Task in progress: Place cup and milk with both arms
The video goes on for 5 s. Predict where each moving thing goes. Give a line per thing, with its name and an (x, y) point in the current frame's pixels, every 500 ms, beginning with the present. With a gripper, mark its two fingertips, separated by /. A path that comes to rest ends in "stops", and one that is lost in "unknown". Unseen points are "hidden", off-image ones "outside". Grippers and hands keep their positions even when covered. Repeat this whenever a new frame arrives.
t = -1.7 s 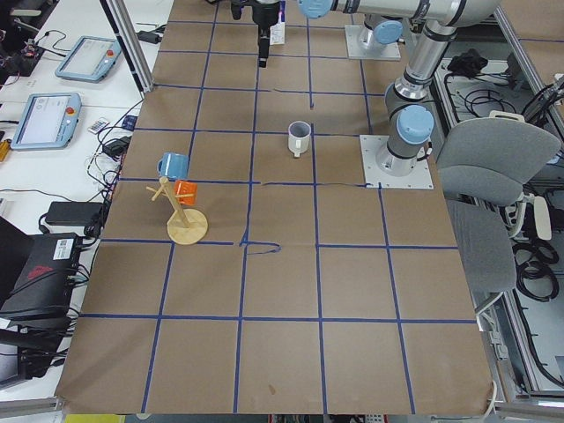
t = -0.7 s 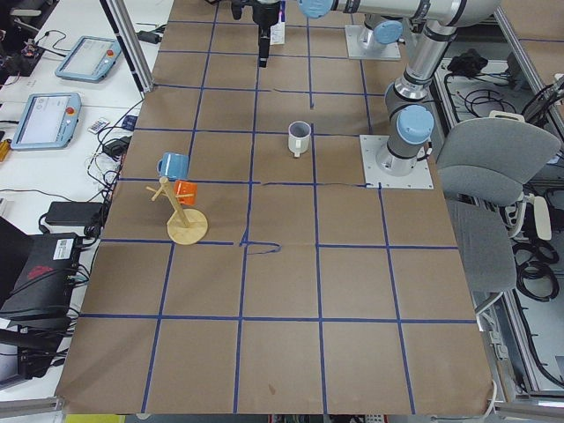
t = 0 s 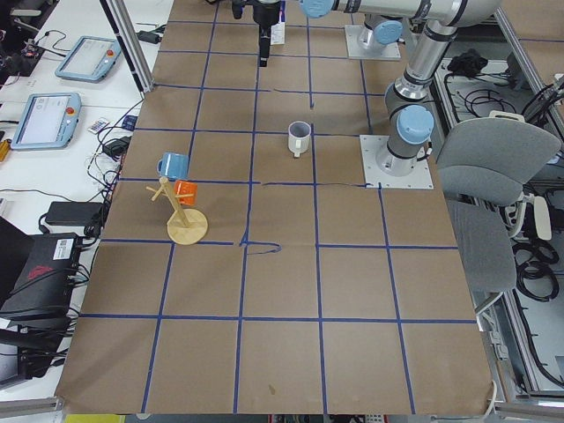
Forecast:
white mug: (300, 138) (300, 138) (300, 138) (300, 138) (300, 138) (300, 138) (300, 138) (298, 136) (293, 124) (294, 100) (302, 88)
left gripper: (264, 67)/(264, 63) (264, 67)/(264, 63) (270, 70)/(270, 66) (276, 74)/(276, 70) (286, 91)/(286, 86) (300, 117)/(300, 112) (301, 129)/(301, 124) (298, 131)/(298, 127) (293, 115)/(293, 112) (293, 91)/(293, 87) (301, 79)/(301, 76)

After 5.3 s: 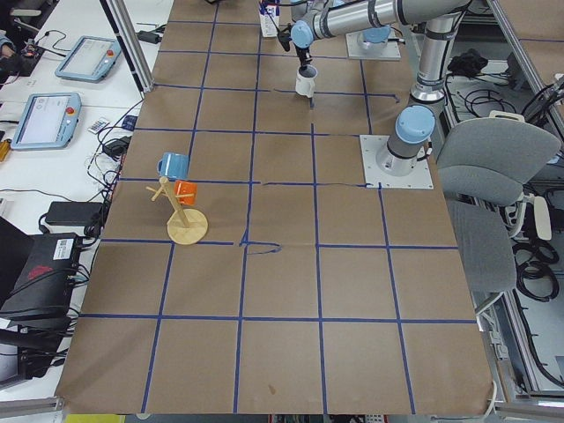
blue and white milk carton: (270, 15) (271, 20) (273, 24) (275, 30) (285, 42) (293, 50) (298, 55) (300, 58) stops
left gripper: (306, 72)/(305, 69) (297, 69)/(297, 65) (288, 65)/(288, 61) (280, 62)/(280, 58) (276, 64)/(276, 60) (270, 65)/(270, 61) (267, 65)/(267, 61) stops
right gripper: outside outside outside (275, 15)/(275, 11) (285, 26)/(285, 23) (294, 34)/(294, 30) (299, 39)/(299, 35) (298, 39)/(298, 34) (291, 33)/(291, 28) (284, 26)/(284, 22) outside

